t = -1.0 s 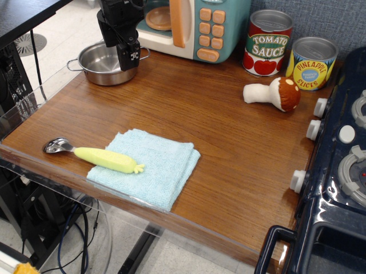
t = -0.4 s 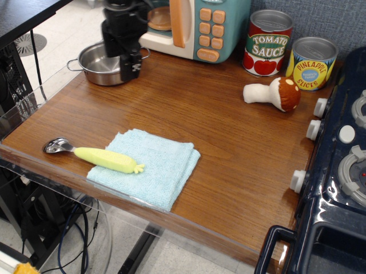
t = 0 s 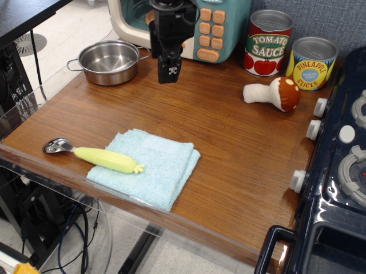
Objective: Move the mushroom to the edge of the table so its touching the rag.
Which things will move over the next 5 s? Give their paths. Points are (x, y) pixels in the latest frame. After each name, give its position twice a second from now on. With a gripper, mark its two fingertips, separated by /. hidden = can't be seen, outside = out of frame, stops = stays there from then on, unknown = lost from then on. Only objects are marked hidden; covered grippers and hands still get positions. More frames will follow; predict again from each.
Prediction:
plush mushroom: (273, 94) (273, 94) (273, 94) (273, 94) (272, 95) (259, 73) (230, 58) (211, 97) (198, 156) (204, 183) (205, 187)
black robot gripper: (168, 82)/(157, 56) (215, 85)/(213, 59) (261, 97)/(264, 71) (267, 100)/(270, 79) (267, 100)/(270, 88) (255, 78)/(257, 67) (222, 63)/(224, 54) (191, 103)/(200, 95) (172, 164)/(186, 156) (177, 194)/(194, 184) (177, 201)/(194, 193)

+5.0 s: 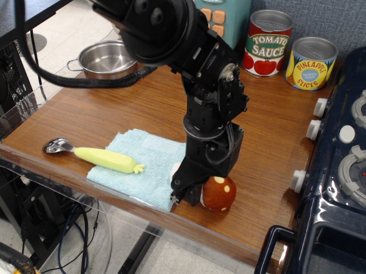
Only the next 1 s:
black robot gripper: (177, 201)/(194, 193) (173, 187)/(189, 193) (176, 141)/(194, 148)

